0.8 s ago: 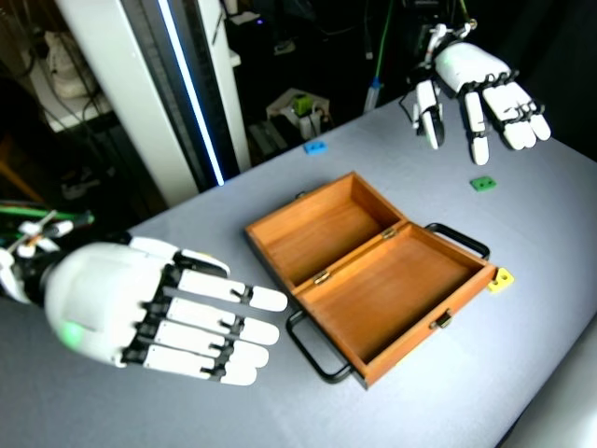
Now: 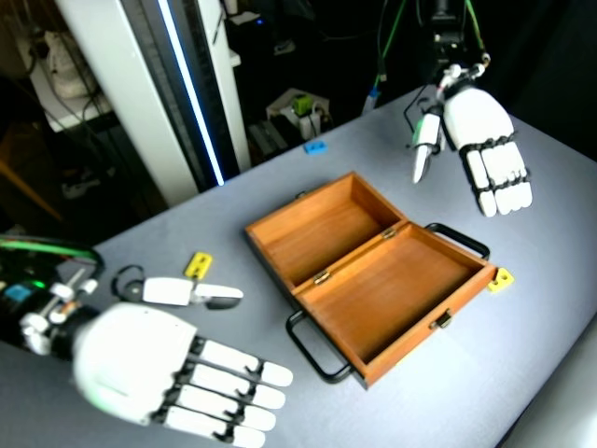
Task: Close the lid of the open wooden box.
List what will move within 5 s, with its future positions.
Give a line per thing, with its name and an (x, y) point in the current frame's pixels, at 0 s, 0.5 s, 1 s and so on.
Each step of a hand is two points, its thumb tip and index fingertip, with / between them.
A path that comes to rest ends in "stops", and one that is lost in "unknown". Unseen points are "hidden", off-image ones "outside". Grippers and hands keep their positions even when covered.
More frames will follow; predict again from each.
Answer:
wooden box lid: (393, 296) (393, 296) (389, 298) (389, 295) (378, 271) (362, 241) (347, 212) (327, 197) (320, 195) (317, 200) (315, 205)
left robot hand: (242, 296)/(291, 378) (255, 307)/(303, 376) (263, 309)/(308, 374) (271, 307)/(315, 369) (270, 286)/(322, 344) (268, 261)/(327, 315) (265, 236)/(333, 286) (244, 211)/(314, 247) (227, 219)/(299, 241) (224, 207)/(296, 228) (225, 191)/(295, 214)
right robot hand: (416, 182)/(490, 216) (410, 197)/(473, 237) (402, 209)/(461, 251) (407, 218)/(469, 258) (406, 202)/(468, 245) (403, 180)/(463, 228) (400, 157)/(458, 211) (388, 137)/(438, 191) (387, 148)/(434, 191) (399, 148)/(453, 175) (410, 145)/(471, 158)

